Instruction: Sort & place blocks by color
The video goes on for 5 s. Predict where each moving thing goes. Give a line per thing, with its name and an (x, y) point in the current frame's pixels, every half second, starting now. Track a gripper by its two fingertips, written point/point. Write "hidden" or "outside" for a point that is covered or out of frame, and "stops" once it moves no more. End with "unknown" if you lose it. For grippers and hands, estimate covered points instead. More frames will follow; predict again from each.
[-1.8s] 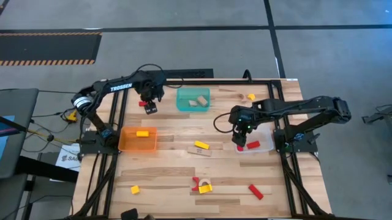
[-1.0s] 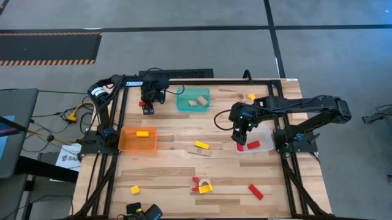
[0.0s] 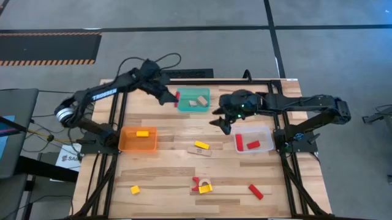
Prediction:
red rectangular block: (177, 99) (180, 88) (181, 84) (182, 86) (182, 88) (211, 99) (245, 126) (249, 131) (254, 134) (249, 141) (248, 142)
robot's left gripper: (178, 99)/(178, 100) (185, 87)/(184, 87) (183, 85)/(183, 84) (184, 87)/(184, 86) (185, 88)/(184, 88) (184, 93)/(184, 93) (182, 97)/(183, 97) (182, 97)/(184, 98) (181, 97)/(182, 98) (174, 103)/(175, 106) (174, 118)/(175, 124)
robot's right gripper: (209, 123)/(212, 113) (199, 102)/(204, 89) (185, 97)/(192, 85) (180, 95)/(186, 84) (185, 91)/(186, 89) (212, 102)/(213, 100) (260, 137)/(261, 135) (258, 142)/(258, 140) (257, 138)/(258, 135) (258, 141)/(261, 133) (236, 138)/(237, 129)

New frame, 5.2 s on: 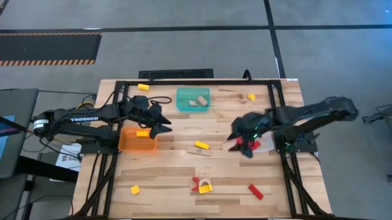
red arch block: (196, 184) (196, 184) (196, 184) (173, 192) (147, 202) (123, 211) (126, 212) stops
wooden arch block: (205, 182) (205, 182) hidden hidden hidden (114, 195) (121, 199) (125, 202) hidden hidden hidden
yellow cube: (135, 190) (135, 190) (135, 190) (132, 182) (128, 174) (125, 165) (130, 159) (134, 156) stops
robot's left gripper: (171, 124)/(172, 130) (169, 127)/(168, 135) (168, 128)/(167, 136) (167, 129)/(166, 136) (167, 128)/(166, 136) (167, 128)/(167, 135) (166, 132)/(166, 140) (165, 144)/(164, 152) (138, 184)/(137, 194) (127, 195)/(125, 205) (122, 196)/(119, 207)
robot's right gripper: (228, 152)/(227, 141) (214, 182)/(213, 170) (205, 188)/(205, 175) (204, 184)/(205, 172) (203, 178)/(203, 173) (210, 160)/(210, 160) (209, 135)/(209, 135) (217, 123)/(217, 123) (224, 121)/(224, 121) (226, 125)/(226, 125) (225, 125)/(225, 125)

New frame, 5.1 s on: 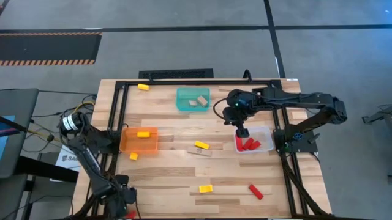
wooden arch block: hidden hidden hidden hidden (181, 103) hidden hidden (190, 98) stops
robot's left gripper: (121, 196)/(119, 207) (124, 193)/(121, 204) (131, 183)/(131, 188) (166, 137)/(167, 141) (185, 93)/(187, 96) (188, 92)/(190, 93) (183, 91)/(190, 97) (169, 79)/(176, 86) (170, 105)/(174, 114) (171, 108)/(175, 118) (172, 109)/(175, 119)
robot's right gripper: (225, 125)/(225, 125) (224, 125)/(224, 125) (224, 125)/(224, 124) (227, 126)/(226, 126) (225, 124)/(225, 124) (221, 115)/(221, 115) (221, 115)/(221, 115) (223, 108)/(223, 108) (211, 121)/(211, 116) (198, 143)/(201, 136) (196, 146)/(199, 139)

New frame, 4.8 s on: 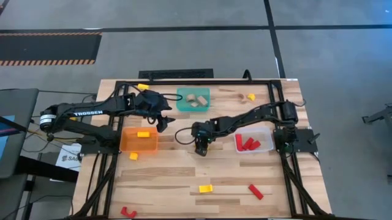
long yellow block: (202, 145) (202, 145) (202, 145) (202, 145) (184, 130) (151, 135) (141, 141) (140, 149) stops
robot's left gripper: (172, 109)/(175, 119) (172, 109)/(175, 119) (172, 109)/(175, 118) (171, 109)/(174, 118) (158, 98)/(162, 106) (148, 95)/(152, 102) (147, 97)/(151, 104) (146, 95)/(151, 102) (139, 90)/(147, 93) (139, 82)/(148, 84) (135, 81)/(147, 83)
robot's right gripper: (196, 146)/(199, 139) (196, 145)/(199, 138) (195, 148)/(198, 141) (198, 147)/(199, 142) (178, 131)/(179, 128) (143, 133)/(144, 129) (136, 137)/(137, 132) (143, 136)/(145, 128) (181, 125)/(181, 115) (198, 118)/(199, 107) (204, 115)/(206, 106)

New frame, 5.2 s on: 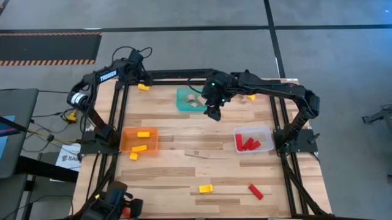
short yellow block: (143, 87) (143, 87) (143, 87) (143, 92) (142, 100) (139, 131) (140, 140) (143, 140) stops
robot's left gripper: (135, 82)/(148, 84) (137, 86)/(149, 88) (140, 87)/(151, 89) (142, 89)/(150, 91) (145, 99)/(153, 102) (142, 135)/(150, 138) (137, 139)/(150, 143) (155, 133)/(163, 141) (165, 123)/(172, 132) stops
robot's right gripper: (204, 114)/(205, 105) (204, 114)/(205, 104) (204, 110)/(206, 101) (204, 110)/(207, 101) (205, 111)/(206, 102) (204, 111)/(206, 102) (202, 112)/(203, 102) (221, 112)/(223, 103) (235, 98)/(242, 94) (239, 99)/(246, 95) (241, 100)/(243, 99)

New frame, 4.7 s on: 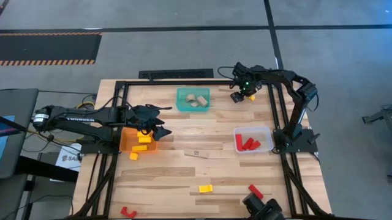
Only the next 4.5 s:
wooden cylinder block: hidden hidden (212, 84) (205, 90) (197, 96) stops
robot's left gripper: (165, 123)/(171, 132) (165, 124)/(171, 132) (165, 123)/(171, 131) (165, 123)/(172, 131) (166, 124)/(171, 133) (163, 137)/(165, 148) (139, 191)/(130, 207) (137, 204)/outside (135, 201)/(129, 219) (133, 201)/(130, 210)
robot's right gripper: (239, 101)/(246, 97) (240, 99)/(241, 98) (217, 86)/(218, 86) (196, 95)/(198, 93) (193, 95)/(197, 90) (226, 117)/(229, 110) (231, 125)/(234, 119) stops

